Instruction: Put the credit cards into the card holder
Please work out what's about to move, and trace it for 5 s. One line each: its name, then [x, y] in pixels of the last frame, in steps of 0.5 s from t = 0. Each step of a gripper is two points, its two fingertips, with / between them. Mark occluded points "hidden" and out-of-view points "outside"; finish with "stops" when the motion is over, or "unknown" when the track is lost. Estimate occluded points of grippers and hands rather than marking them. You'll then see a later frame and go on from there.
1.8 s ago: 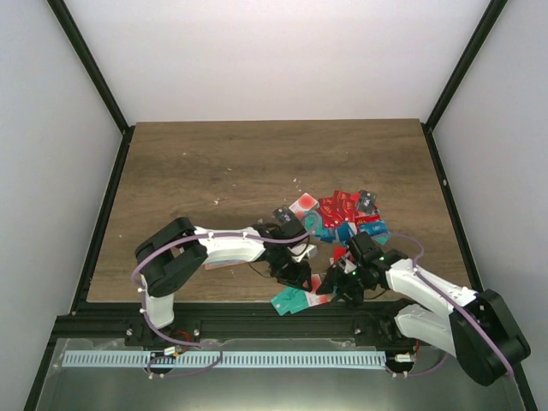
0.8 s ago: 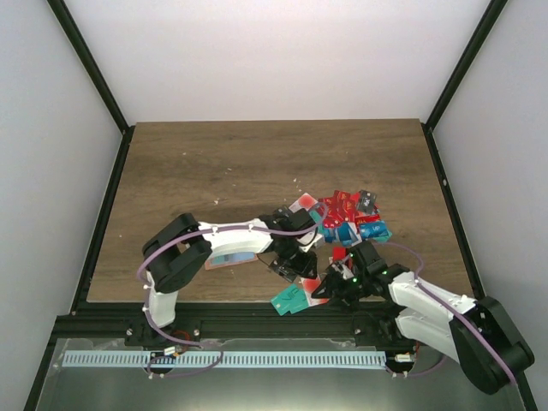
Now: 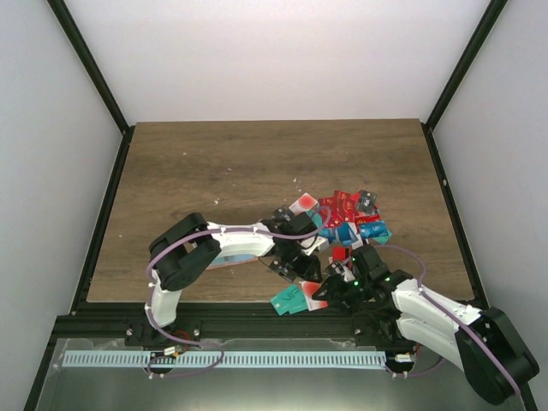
white card with red circles: [313, 295] [309, 292] [310, 275] [292, 236] [275, 196] [263, 191] [244, 212] [224, 232] [223, 253] stops
robot's left gripper: [312, 279]/[319, 282] [315, 283]/[322, 285] [303, 254]/[312, 255] [248, 215]/[261, 212] [249, 198]/[254, 194] [258, 189]/[259, 187] [256, 187]/[256, 187] [219, 233]/[219, 233] [219, 251]/[219, 251] stops
robot's right gripper: [313, 297]/[323, 306] [316, 299]/[318, 301] [316, 283]/[316, 283] [297, 240]/[297, 240] [281, 204]/[281, 204] [277, 200]/[277, 200] [271, 195]/[272, 198] [256, 212]/[261, 215] [245, 228]/[250, 230] [246, 233]/[251, 235] [248, 238]/[253, 240]

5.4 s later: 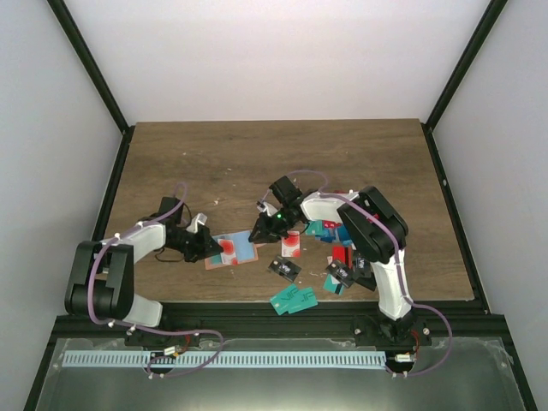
white card with red circles: [227, 252] [229, 249] [232, 247] [234, 246] [241, 246] stops
robot's left gripper: [223, 250]/[223, 250] [224, 247]/[224, 247] [226, 245]/[226, 245] [229, 244]/[229, 244] [235, 244]/[235, 244] [237, 245]/[237, 245] [234, 249]/[237, 246] [229, 248]/[237, 243] [243, 257]/[251, 255] [254, 270]/[263, 270] [226, 253]/[235, 251]
robot's right gripper: [250, 241]/[254, 242] [249, 240]/[254, 241] [249, 240]/[253, 241] [249, 240]/[253, 241] [249, 240]/[254, 241] [250, 240]/[254, 241] [247, 235]/[252, 236] [253, 233]/[258, 234] [284, 274]/[291, 274] [301, 298]/[307, 299] [276, 270]/[284, 272]

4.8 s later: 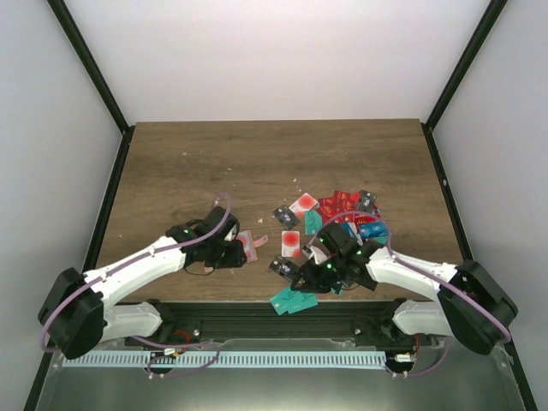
white card with red circles: [242, 247] [242, 248] [241, 248] [241, 248] [239, 248] [238, 248] [237, 248] [227, 249] [219, 251] hidden hidden
robot's left gripper: [235, 260]/[246, 260] [226, 250]/[230, 249] [232, 252]/[232, 252] [233, 253]/[233, 253] [234, 253]/[234, 253] [234, 253]/[234, 253] [234, 252]/[234, 252] [225, 240]/[225, 239] [210, 236]/[213, 235] [242, 252]/[244, 252] [283, 284]/[285, 285]
robot's right gripper: [291, 288]/[300, 290] [250, 243]/[259, 245] [244, 243]/[254, 246] [245, 245]/[254, 248] [240, 240]/[249, 243] [241, 243]/[249, 246] [237, 243]/[245, 245] [225, 240]/[233, 242] [205, 252]/[214, 254] [268, 252]/[279, 254] [304, 288]/[317, 293]

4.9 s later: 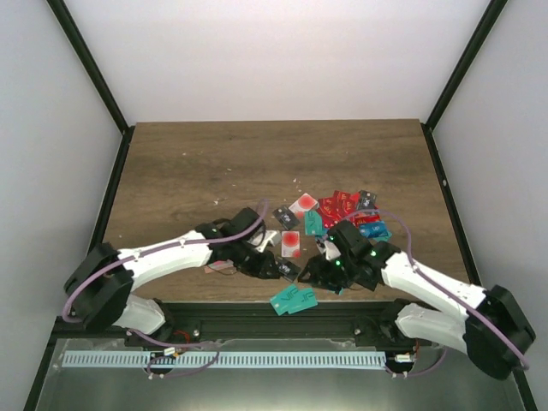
teal VIP card: [301, 301] [301, 301] [301, 301] [299, 300] [297, 294] [299, 277] [291, 257] [277, 234] [271, 229] [269, 234] [262, 231]
teal VIP card: [286, 299] [286, 299] [286, 299] [285, 299] [281, 296] [276, 288] [273, 285] stops
robot's left gripper: [277, 276]/[279, 276] [286, 291]/[288, 292] [288, 292]/[290, 293] [289, 292]/[290, 292] [289, 292]/[290, 293] [287, 276]/[288, 276] [270, 234]/[272, 234] [249, 201]/[256, 204] [257, 219]/[259, 222] [264, 229]/[264, 230] [257, 226]/[257, 226]
robot's right gripper: [299, 278]/[312, 283] [309, 302]/[322, 309] [308, 303]/[319, 311] [305, 302]/[313, 307] [306, 301]/[308, 302] [305, 289]/[305, 289] [313, 250]/[313, 250] [291, 225]/[291, 225] [288, 237]/[288, 236] [286, 238]/[286, 238] [280, 234]/[282, 230]

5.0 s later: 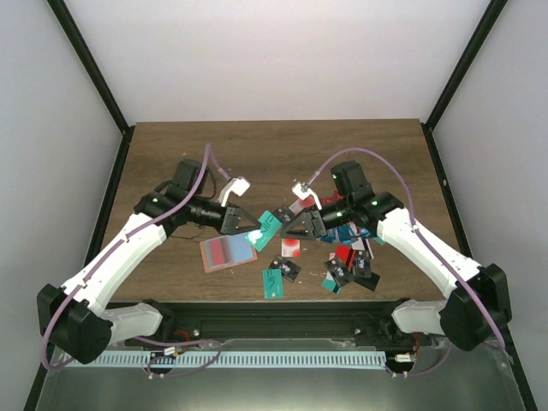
teal VIP card: [264, 230] [238, 237] [227, 245] [223, 250] [220, 252] [224, 250] [225, 248] [226, 248] [228, 247] [232, 247] [234, 247]
robot's left gripper: [260, 226]/[260, 226] [231, 233]/[231, 233] [224, 245]/[224, 245] [220, 247]/[220, 247] [219, 250]/[219, 249] [221, 248]/[221, 248] [222, 245]/[222, 245] [223, 245]/[223, 245] [226, 245]/[226, 245] [229, 245]/[229, 245] [231, 245]/[232, 245]
robot's right gripper: [281, 235]/[283, 231] [254, 239]/[260, 238] [236, 228]/[243, 229] [241, 238]/[247, 239] [243, 239]/[248, 239] [243, 239]/[248, 240] [245, 241]/[249, 241] [246, 242]/[250, 243] [246, 242]/[250, 243] [246, 242]/[251, 243] [253, 248]/[258, 249]

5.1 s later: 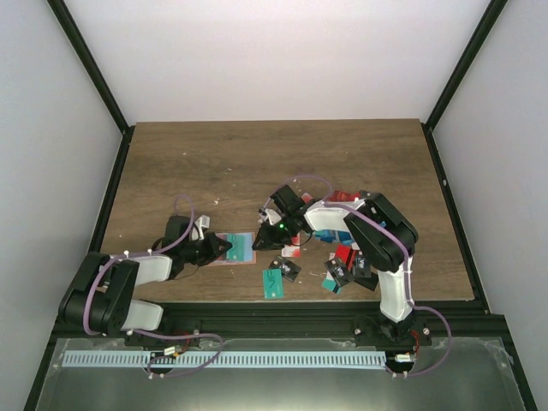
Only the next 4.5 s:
robot's left gripper: [232, 245]/[232, 245] [233, 245]/[233, 245] [238, 244]/[239, 244] [235, 245]/[239, 243] [229, 244]/[236, 240] [231, 248]/[231, 248] [232, 248]/[233, 247] [210, 231]/[224, 227] [190, 238]/[210, 230] [181, 255]/[202, 241]
robot's right gripper: [253, 249]/[258, 249] [254, 250]/[256, 250] [254, 250]/[256, 250] [254, 250]/[256, 250] [254, 249]/[256, 250] [252, 247]/[255, 248] [249, 243]/[253, 244] [252, 231]/[260, 232] [256, 230]/[270, 231] [257, 230]/[274, 232]

